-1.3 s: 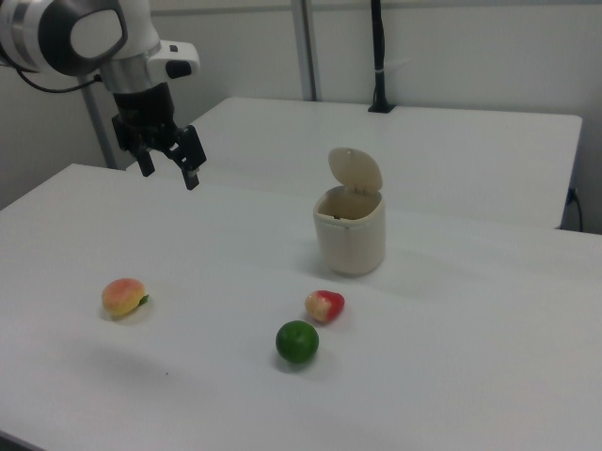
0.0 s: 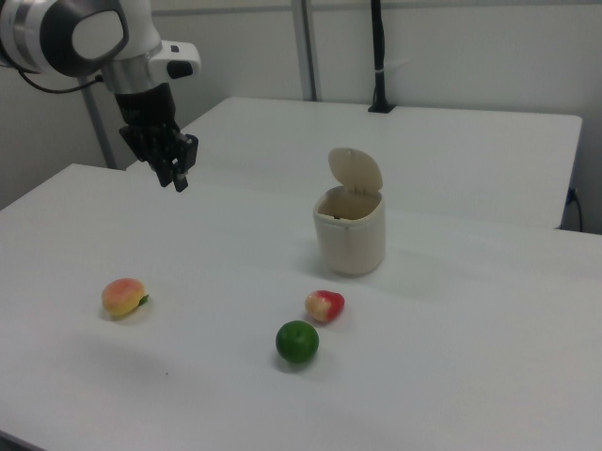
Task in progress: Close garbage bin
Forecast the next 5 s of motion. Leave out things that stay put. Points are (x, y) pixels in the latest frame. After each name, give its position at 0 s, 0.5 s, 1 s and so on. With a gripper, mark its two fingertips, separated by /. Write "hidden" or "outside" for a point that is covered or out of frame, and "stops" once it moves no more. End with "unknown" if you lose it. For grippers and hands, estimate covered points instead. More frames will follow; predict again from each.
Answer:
small cream lidded garbage bin: (351, 215) (351, 215) (351, 215) (351, 215) (351, 215) (351, 215) (351, 215) (351, 217) (350, 223) (350, 227) (350, 230)
robot gripper: (166, 184)/(181, 190) (185, 166)/(191, 168) (233, 150)/(237, 153) (282, 134)/(284, 139) (325, 123)/(325, 128) (339, 132)/(339, 138) (353, 141)/(353, 147) (362, 154)/(361, 160) (362, 172)/(360, 179) (355, 187)/(353, 193) (347, 202)/(346, 207)

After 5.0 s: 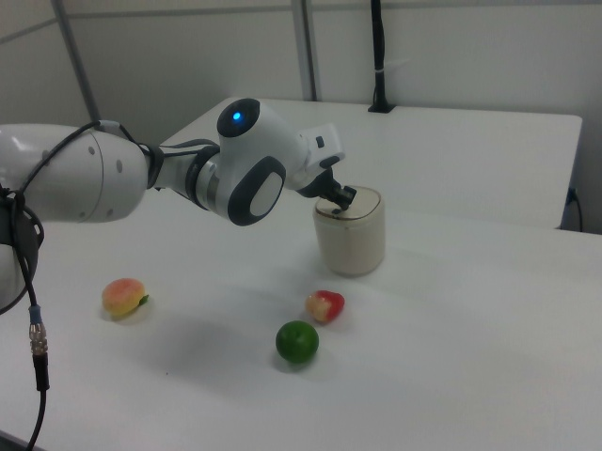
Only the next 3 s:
robot gripper: (346, 203)/(345, 208) (344, 204)/(343, 209) (342, 205)/(341, 210) (335, 202)/(336, 206) (302, 192)/(311, 196) (221, 177)/(250, 187) (151, 164)/(197, 179)

